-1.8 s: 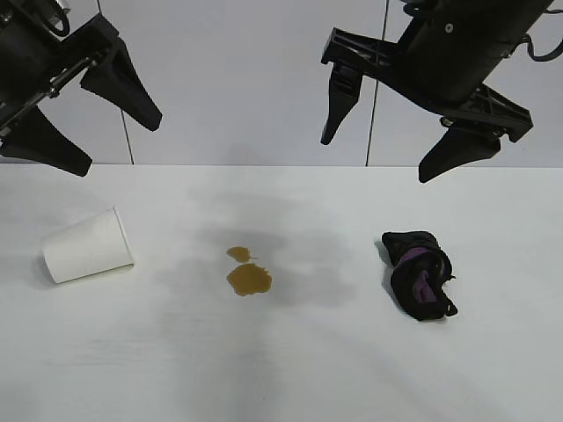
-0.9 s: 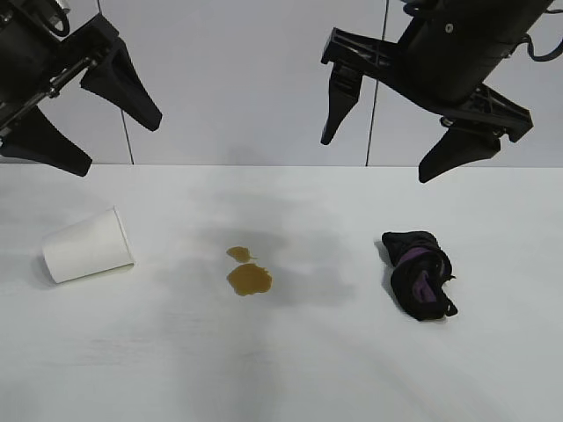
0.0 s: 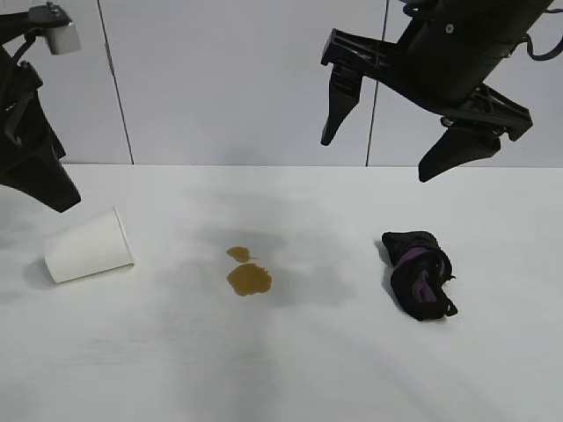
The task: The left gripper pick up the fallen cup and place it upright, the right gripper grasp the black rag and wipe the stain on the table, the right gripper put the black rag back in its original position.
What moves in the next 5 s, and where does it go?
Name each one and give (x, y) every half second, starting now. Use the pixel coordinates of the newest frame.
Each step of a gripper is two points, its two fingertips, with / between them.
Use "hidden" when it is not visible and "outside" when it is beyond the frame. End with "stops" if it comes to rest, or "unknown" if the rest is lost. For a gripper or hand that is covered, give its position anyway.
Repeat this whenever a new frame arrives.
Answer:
white paper cup: (89, 248) (89, 248) (90, 248) (86, 249) (101, 220) (123, 181) (141, 222) (160, 229) (170, 224) (174, 243) (177, 262)
robot's left gripper: (93, 188)/(101, 222) (116, 222)/(124, 259) (115, 256)/(126, 291) (106, 267)/(114, 291) (148, 193)/(158, 211) (164, 172)/(173, 188) (183, 251)/(186, 274) (202, 212)/(204, 236) (216, 230)/(218, 254) (224, 254)/(225, 278) (222, 249)/(227, 280)

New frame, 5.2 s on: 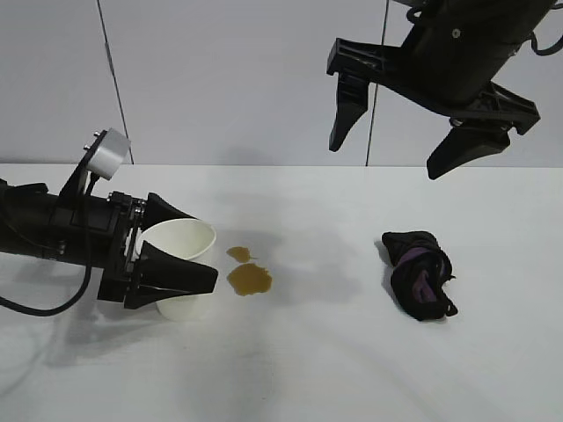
black and purple rag: (420, 273) (420, 273) (420, 273) (420, 273) (420, 273) (420, 273) (420, 273) (415, 269) (365, 244) (272, 255) (268, 274)
robot's left gripper: (222, 236)/(228, 263) (178, 193)/(205, 185) (142, 200)/(189, 176) (145, 203)/(194, 174) stops
robot's right gripper: (357, 162)/(418, 178) (361, 168)/(423, 183) (361, 168)/(423, 183) (362, 168)/(424, 183) (371, 167)/(433, 178) (420, 227)/(479, 232) (414, 277)/(456, 281) (417, 285)/(425, 287) (300, 230)/(308, 231) (259, 276)/(267, 276) (268, 288)/(276, 289)

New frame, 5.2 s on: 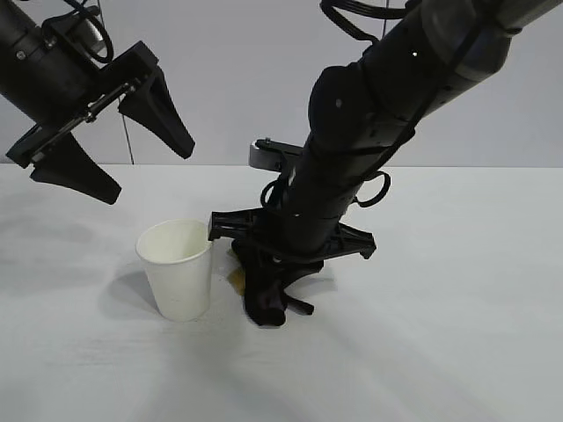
white paper cup: (178, 268) (178, 268) (171, 271) (160, 275) stops
black and purple rag: (267, 282) (262, 268) (240, 274) (243, 277) (283, 255) (252, 272) (307, 260) (363, 272) (376, 279) stops
robot's right gripper: (288, 275)/(295, 276) (252, 266)/(259, 267) (215, 297)/(223, 297) (272, 273)/(279, 273) (264, 273)/(272, 273) (262, 283)/(270, 283) (335, 255)/(342, 256) (357, 250)/(404, 251) (413, 163)/(466, 176) (411, 175)/(465, 192) (408, 172)/(461, 189)

